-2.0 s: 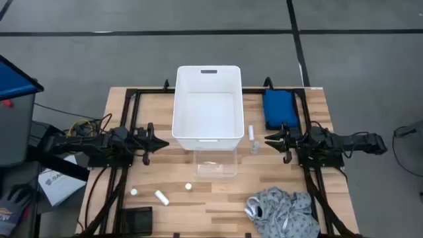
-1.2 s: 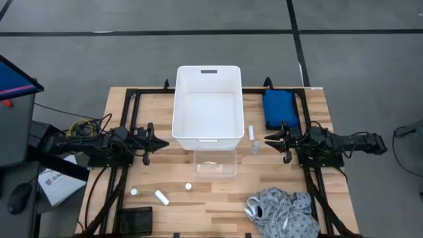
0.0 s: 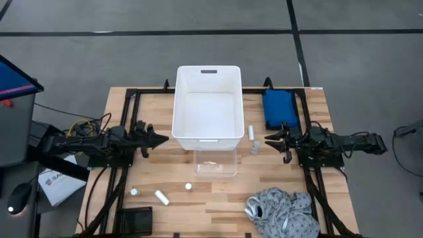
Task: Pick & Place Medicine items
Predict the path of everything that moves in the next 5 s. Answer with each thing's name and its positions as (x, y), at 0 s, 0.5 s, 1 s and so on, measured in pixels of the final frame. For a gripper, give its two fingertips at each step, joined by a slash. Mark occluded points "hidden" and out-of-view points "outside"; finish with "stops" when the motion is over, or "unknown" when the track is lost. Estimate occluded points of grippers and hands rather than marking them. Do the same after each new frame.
gray patterned cloth: (282, 213) (282, 213) (282, 213) (282, 213) (282, 213) (282, 213) (282, 213) (282, 214) (265, 199) (249, 170) (243, 113)
robot's left gripper: (169, 138)/(169, 138) (159, 120)/(159, 120) (153, 114)/(152, 114) (128, 93)/(126, 95) (124, 86)/(122, 90) (123, 82)/(123, 86) (132, 86)/(131, 92) stops
robot's right gripper: (264, 142)/(264, 138) (264, 142)/(264, 138) (264, 141)/(264, 137) (286, 114)/(285, 111) (312, 98)/(309, 96) (285, 146)/(288, 141) (287, 197)/(292, 189) (278, 219)/(285, 213) (273, 220)/(273, 220) (261, 173)/(261, 173) (258, 105)/(258, 105)

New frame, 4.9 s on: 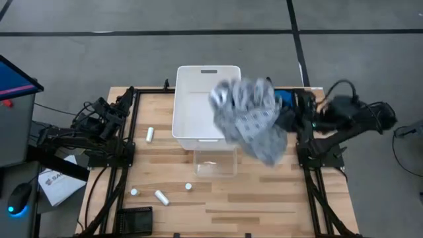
gray patterned cloth: (250, 119) (213, 90) (206, 90) (208, 97) (209, 102) (209, 108) stops
robot's right gripper: (264, 115)/(264, 115) (217, 81)/(217, 81) (203, 84)/(203, 84) (204, 92)/(204, 92) (202, 95)/(206, 92) (199, 94)/(204, 91) (224, 83)/(228, 77) (268, 99)/(274, 95) (275, 134)/(283, 130) (265, 145)/(272, 144) (256, 136)/(263, 136)

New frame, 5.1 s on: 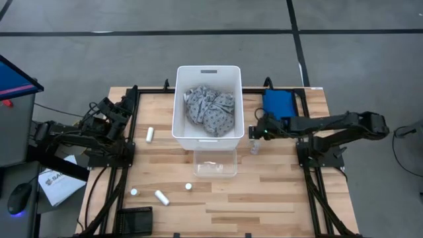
white medicine tube: (251, 133) hidden hidden (253, 130) (259, 142) (254, 161) (235, 165) (222, 162) (215, 158) (210, 155) (210, 155)
robot's left gripper: (137, 86)/(134, 89) (137, 86)/(134, 89) (136, 86)/(134, 88) (136, 85)/(134, 88) (136, 85)/(134, 88) (137, 86)/(134, 89) (137, 86)/(133, 89) (137, 86)/(133, 89) (137, 86)/(133, 89) (138, 87)/(135, 90) (136, 74)/(143, 76)
robot's right gripper: (252, 134)/(259, 134) (249, 136)/(256, 136) (249, 139)/(254, 138) (252, 136)/(253, 136) (261, 147)/(262, 147) (256, 172)/(257, 172) (233, 172)/(235, 172) (225, 170)/(226, 170) (226, 167)/(231, 168) (226, 163)/(233, 164) (239, 161)/(245, 162)

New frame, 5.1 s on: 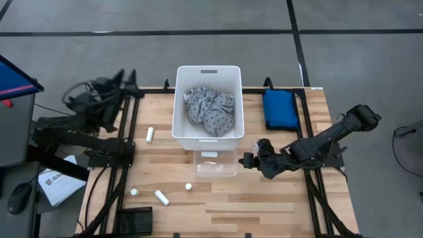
white medicine tube: (150, 135) (150, 135) (150, 135) (150, 135) (150, 135) (150, 135) (150, 135) (151, 134) (153, 134) (160, 135) (168, 137)
robot's left gripper: (125, 69)/(135, 69) (106, 54)/(119, 54) (120, 34)/(131, 38) (138, 48)/(149, 50) (139, 89)/(149, 88) (139, 123)/(148, 122) (144, 132)/(153, 131) (146, 134)/(154, 134) (152, 133)/(155, 132) (156, 105)/(158, 104) (164, 85)/(163, 86)
robot's right gripper: (240, 161)/(246, 161) (240, 158)/(246, 158) (244, 154)/(250, 154) (245, 156)/(251, 155) (246, 156)/(252, 155) (249, 154)/(255, 153) (254, 148)/(260, 148) stops

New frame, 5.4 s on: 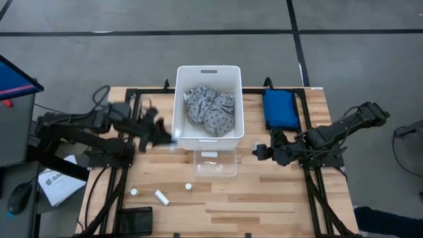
white medicine tube: (174, 139) (168, 186) (183, 188) (195, 169) (203, 170) (210, 171) stops
white medicine tube: (162, 198) (162, 198) hidden (162, 198) (162, 198) (162, 198) (162, 198) hidden hidden (172, 186) (194, 169)
robot's left gripper: (178, 140)/(177, 143) (166, 196)/(165, 199) (186, 185)/(187, 189) (200, 164)/(201, 167) (204, 161)/(206, 169) (194, 168)/(195, 179) (161, 200)/(154, 212) (167, 198)/(161, 209) (167, 199)/(165, 204) (173, 184)/(172, 187) (202, 159)/(202, 161)
robot's right gripper: (253, 152)/(259, 152) (255, 158)/(261, 158) (259, 157)/(265, 157) (262, 153)/(268, 153) (263, 152)/(269, 152) (262, 153)/(268, 152) (262, 150)/(267, 150) stops

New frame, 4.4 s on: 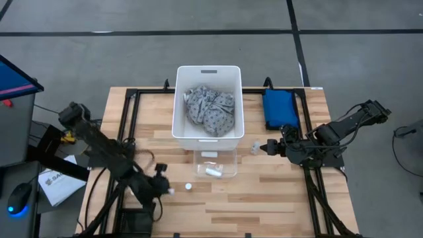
white medicine tube: (167, 189) (190, 172) (202, 164) (208, 163) (213, 162) stops
robot's left gripper: (171, 190)/(170, 193) (197, 158)/(197, 160) (208, 164)/(208, 167) (209, 158)/(210, 165) (204, 159)/(204, 167) (185, 169)/(184, 177) (181, 173)/(180, 182) stops
robot's right gripper: (261, 147)/(266, 147) (261, 147)/(266, 147) (262, 151)/(267, 150) (263, 154)/(268, 154) (266, 150)/(272, 151) (264, 147)/(273, 149) (254, 145)/(265, 147) (252, 145)/(263, 147) (264, 145)/(275, 147) (256, 145)/(265, 151) (254, 142)/(263, 148)

